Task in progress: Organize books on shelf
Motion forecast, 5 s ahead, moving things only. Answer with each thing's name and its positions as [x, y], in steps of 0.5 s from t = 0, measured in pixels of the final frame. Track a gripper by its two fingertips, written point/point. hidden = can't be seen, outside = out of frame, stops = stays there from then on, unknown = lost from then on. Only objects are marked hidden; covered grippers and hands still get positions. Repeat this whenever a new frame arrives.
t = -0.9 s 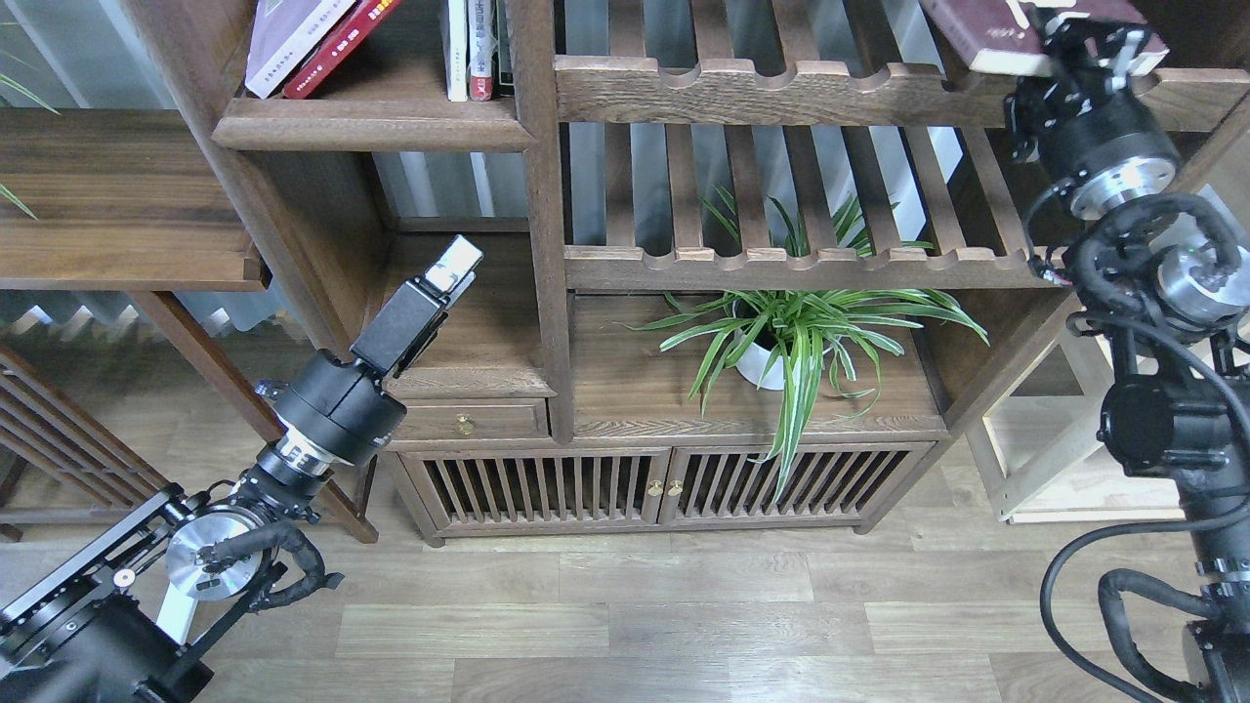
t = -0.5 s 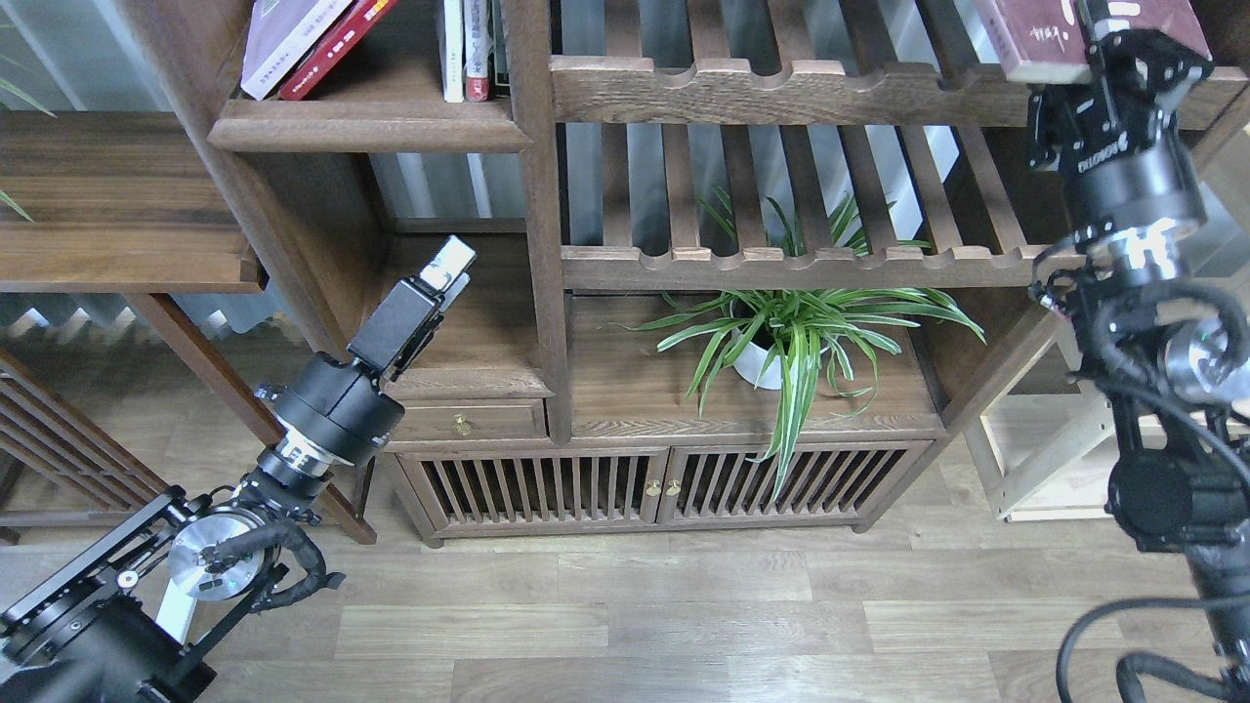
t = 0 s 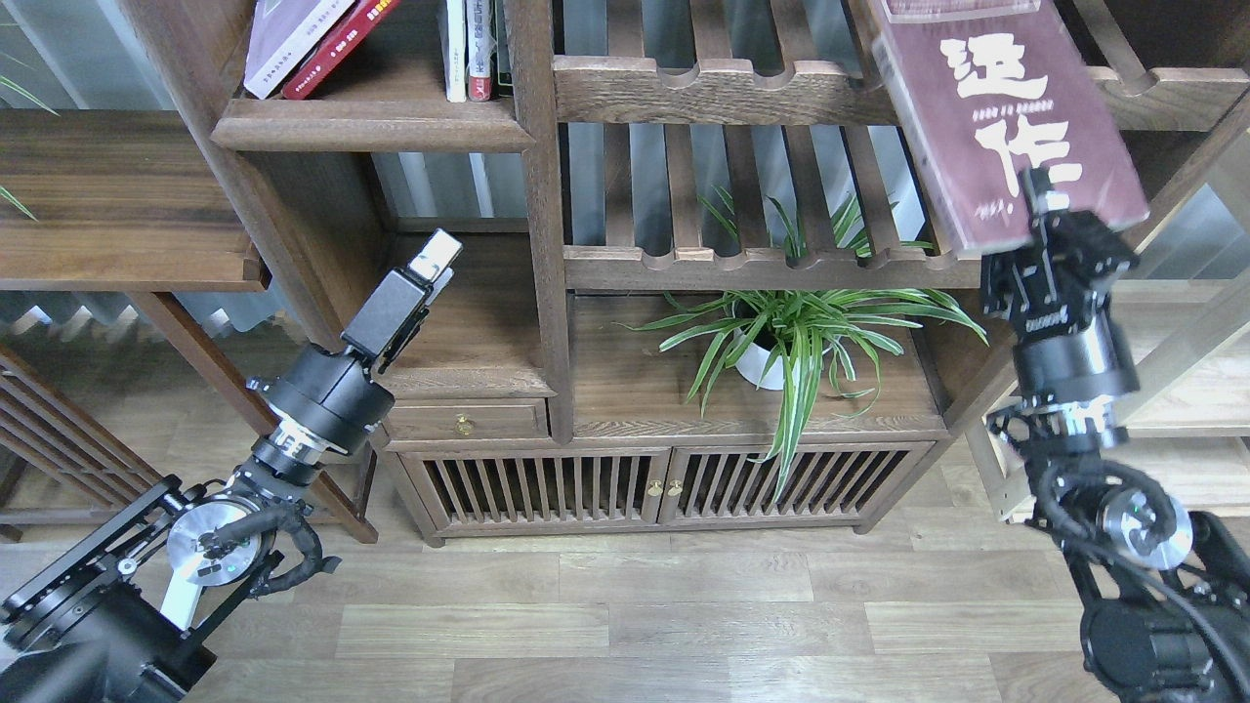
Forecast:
maroon book with white Chinese characters: [1004, 111] [848, 185] [632, 285] [573, 326] [577, 339] [580, 347] [576, 339] [569, 331] [473, 253] [311, 119] [239, 50]
robot's left gripper: [416, 216]/[501, 284] [464, 200]/[554, 260] [523, 275]/[597, 340] [546, 320]/[610, 388] [545, 316]/[599, 373] [560, 327]/[580, 349] [566, 333]/[566, 333] [560, 331]/[560, 332] [512, 303]/[513, 304] [316, 125]/[316, 125] [200, 7]/[200, 7]
robot's right gripper: [1006, 171]/[1000, 172] [849, 271]/[845, 273] [662, 332]/[658, 334] [614, 366]/[607, 371] [622, 382]/[614, 387] [623, 391]/[615, 396] [625, 390]/[607, 403] [656, 398]/[595, 442] [780, 364]/[709, 392] [821, 426]/[753, 448] [801, 433]/[734, 460]

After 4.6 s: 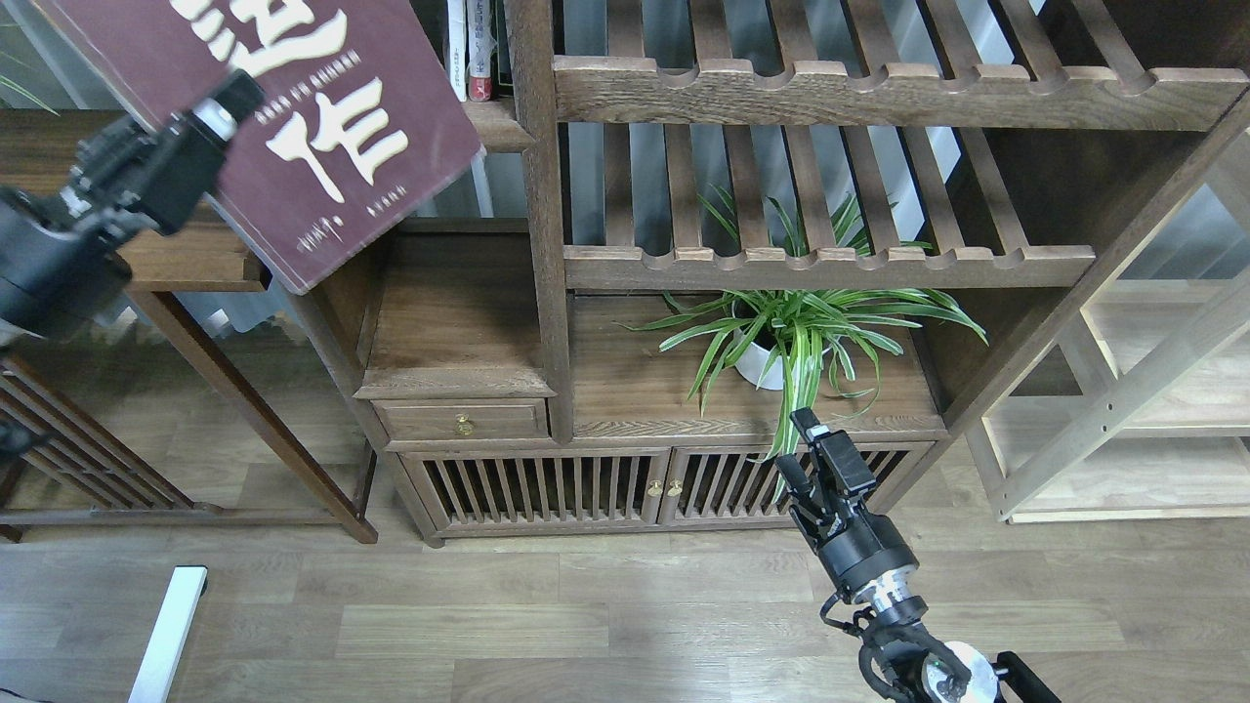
maroon book with white Chinese characters: [258, 70] [234, 45] [210, 19] [241, 9] [252, 4] hidden hidden hidden hidden hidden hidden
robot's left gripper: [264, 76]/[264, 76] outside outside outside outside outside outside outside outside outside outside
robot's right gripper: [820, 428]/[753, 450] [797, 431]/[731, 459] [768, 437]/[703, 470] [765, 431]/[700, 465] [761, 416]/[695, 451] [757, 403]/[691, 439] [755, 401]/[689, 437] [760, 402]/[694, 438] [760, 404]/[694, 440] [764, 400]/[697, 437] [754, 387]/[688, 426]

